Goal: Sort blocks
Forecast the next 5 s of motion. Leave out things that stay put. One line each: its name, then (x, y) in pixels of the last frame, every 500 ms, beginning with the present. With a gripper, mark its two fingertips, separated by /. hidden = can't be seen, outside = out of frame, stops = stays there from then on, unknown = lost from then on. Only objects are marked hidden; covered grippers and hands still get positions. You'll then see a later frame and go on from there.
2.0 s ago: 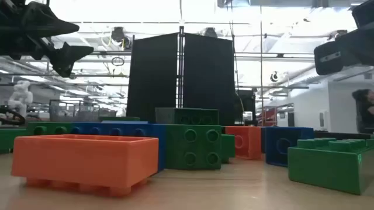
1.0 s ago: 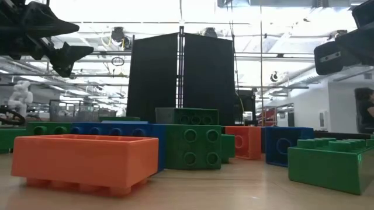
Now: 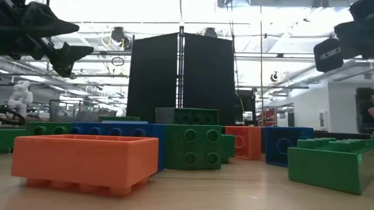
robot's left gripper: (92, 52)/(77, 32) (92, 52)/(77, 32) (93, 40)/(79, 24) (93, 33)/(79, 15) (92, 29)/(76, 10) (92, 25)/(76, 5) outside outside (83, 55)/(77, 40) (85, 63)/(80, 50) (84, 65)/(79, 53)
robot's right gripper: (337, 29)/(335, 30) (336, 19)/(334, 20) outside (316, 6)/(315, 8) (310, 14)/(309, 16) outside outside (284, 17)/(283, 17) (342, 54)/(342, 54) (348, 68)/(346, 73) outside

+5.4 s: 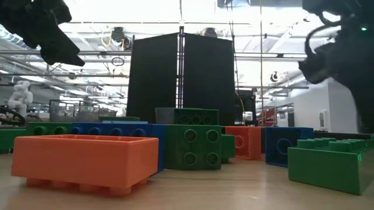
robot's right gripper: outside outside outside (330, 137)/(333, 138) (210, 70)/(215, 73) (191, 75)/(195, 78) (184, 101)/(188, 102) (174, 96)/(183, 98) (204, 96)/(208, 101) (209, 127)/(209, 127) (200, 128)/(201, 129)

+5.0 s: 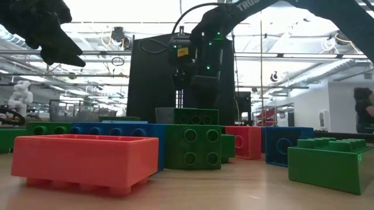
red-orange block: hidden hidden (222, 127) (158, 54) (132, 49) (131, 47) (131, 26) hidden hidden hidden (99, 0)
robot's left gripper: (85, 66)/(82, 55) (85, 66)/(82, 55) (85, 66)/(82, 55) (85, 67)/(82, 56) (83, 66)/(77, 54) (94, 55)/(91, 47) (99, 16)/(98, 4) outside outside outside outside
robot's right gripper: (200, 128)/(201, 129) (208, 142)/(208, 140) (213, 133)/(213, 133) (151, 59)/(154, 62) (122, 51)/(126, 53) (118, 64)/(122, 67) (126, 16)/(128, 20) outside outside outside outside

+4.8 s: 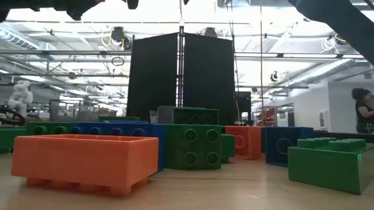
red-orange block: (99, 0) (99, 1) (99, 7) (96, 31) (100, 62) (99, 87) (98, 100) hidden hidden hidden hidden
robot's left gripper: outside outside (108, 10)/(108, 6) (93, 41)/(99, 41) (94, 74)/(100, 74) (94, 92)/(99, 93) (92, 105)/(98, 108) (104, 102)/(114, 101) (119, 66)/(116, 53) (107, 51)/(103, 36) (107, 51)/(102, 36)
robot's right gripper: outside outside outside outside outside outside outside outside (139, 29)/(139, 37) (117, 96)/(123, 96) (111, 98)/(119, 101)

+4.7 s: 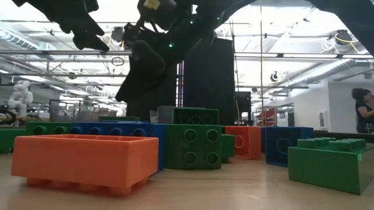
robot's left gripper: (107, 50)/(102, 35) (104, 53)/(99, 39) (104, 53)/(98, 39) (104, 53)/(98, 39) (104, 53)/(98, 39) (104, 53)/(98, 39) (105, 55)/(99, 41) (105, 56)/(99, 43) (103, 62)/(97, 50) stops
robot's right gripper: (115, 99)/(122, 101) (111, 109)/(120, 111) (113, 118)/(121, 119) (118, 120)/(121, 120) (118, 121)/(119, 121) (114, 119)/(118, 121) (105, 78)/(108, 85) (118, 95)/(120, 96) (114, 92)/(119, 93) (116, 120)/(121, 117) (118, 125)/(123, 123)

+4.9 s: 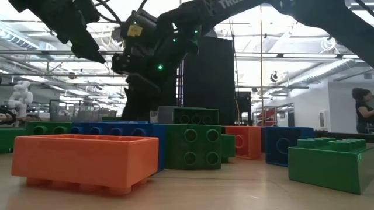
robot's right gripper: (119, 128)/(124, 126) (120, 120)/(121, 120) (120, 121)/(121, 121) (115, 123)/(119, 122) (115, 114)/(119, 114) (112, 108)/(116, 106) (106, 102)/(110, 103) (84, 108)/(89, 105) (77, 113)/(81, 106) (134, 100)/(137, 96) (194, 84)/(191, 87)

